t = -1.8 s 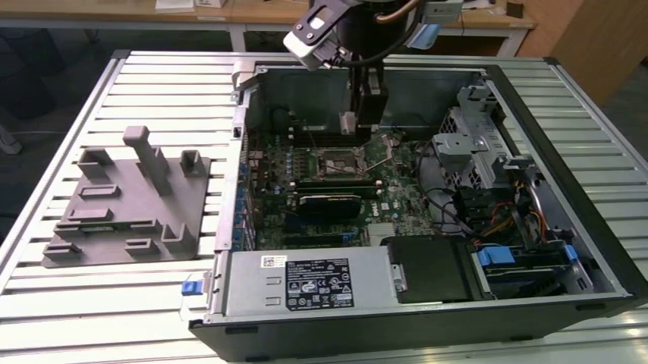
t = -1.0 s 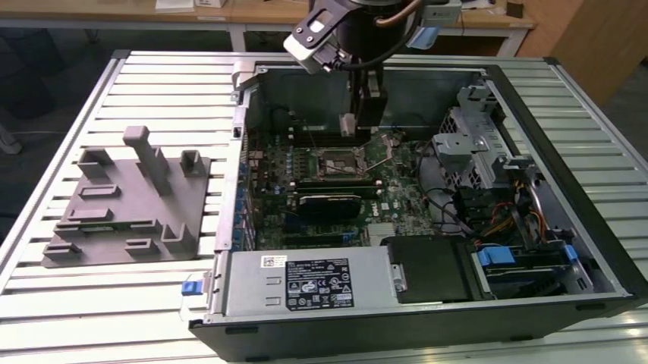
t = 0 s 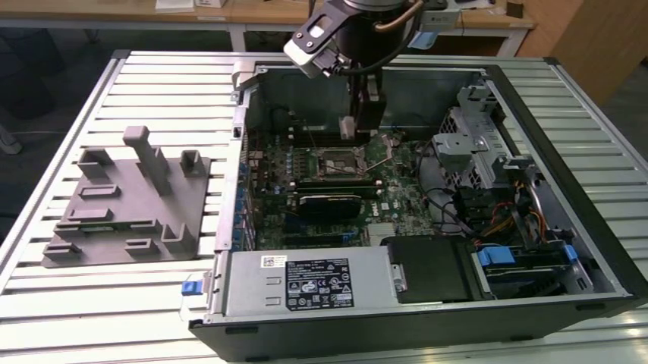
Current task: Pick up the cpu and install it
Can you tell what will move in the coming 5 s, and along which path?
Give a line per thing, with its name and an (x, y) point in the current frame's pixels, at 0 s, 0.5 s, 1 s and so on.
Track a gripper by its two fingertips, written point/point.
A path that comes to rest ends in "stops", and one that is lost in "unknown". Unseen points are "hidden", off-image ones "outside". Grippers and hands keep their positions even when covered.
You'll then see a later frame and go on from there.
square silver CPU: (354, 127) (354, 129) (354, 130) (354, 131) (354, 133) (353, 134) (353, 136) (353, 138) stops
gripper: (359, 147)/(356, 126) (359, 148)/(356, 127) (359, 149)/(355, 128) (359, 151)/(355, 130) (358, 152)/(355, 131) (358, 154)/(355, 133) (358, 155)/(354, 134) (357, 158)/(354, 137) stops

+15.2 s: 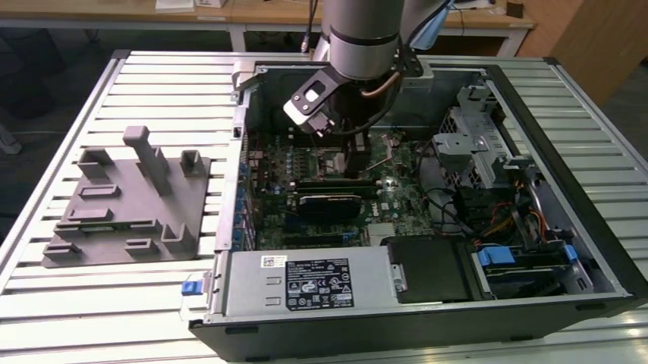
square silver CPU: (346, 163) (343, 161) (342, 157) (342, 155) (342, 155) (343, 153) stops
gripper: (350, 181)/(347, 161) (346, 180)/(343, 160) (345, 177)/(342, 157) (344, 173)/(341, 153) (344, 172)/(341, 153) (344, 171)/(342, 152) (345, 169)/(343, 150) stops

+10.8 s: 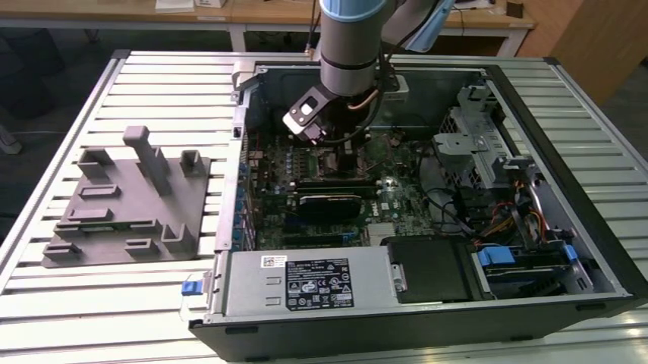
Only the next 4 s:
gripper: (341, 178)/(338, 160) (341, 178)/(338, 160) (341, 179)/(338, 158) (341, 179)/(338, 158) (341, 176)/(339, 156) (341, 170)/(339, 159) (341, 165)/(340, 162) stops

